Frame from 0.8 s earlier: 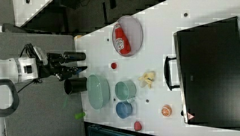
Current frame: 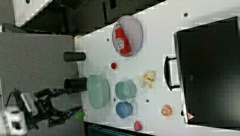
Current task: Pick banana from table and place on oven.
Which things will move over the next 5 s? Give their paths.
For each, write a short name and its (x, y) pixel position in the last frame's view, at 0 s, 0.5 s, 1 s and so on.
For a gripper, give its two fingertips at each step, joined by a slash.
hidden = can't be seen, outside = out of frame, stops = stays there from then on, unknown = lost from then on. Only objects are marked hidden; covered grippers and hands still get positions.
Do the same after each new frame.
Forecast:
peeled toy banana: (147, 79) (147, 79) (147, 79) (147, 79) (147, 79) (139, 77) (131, 75) (135, 73) (148, 71) (160, 69) (191, 78)
black robot gripper: (71, 90)/(83, 107) (103, 78)/(113, 93) (122, 74)/(131, 87) (132, 75)/(140, 86) (142, 76)/(149, 86) (135, 75)/(140, 83) (128, 74)/(131, 79) (133, 72)/(135, 77) (145, 71)/(147, 77) (157, 70)/(160, 76) (188, 81)/(191, 89)

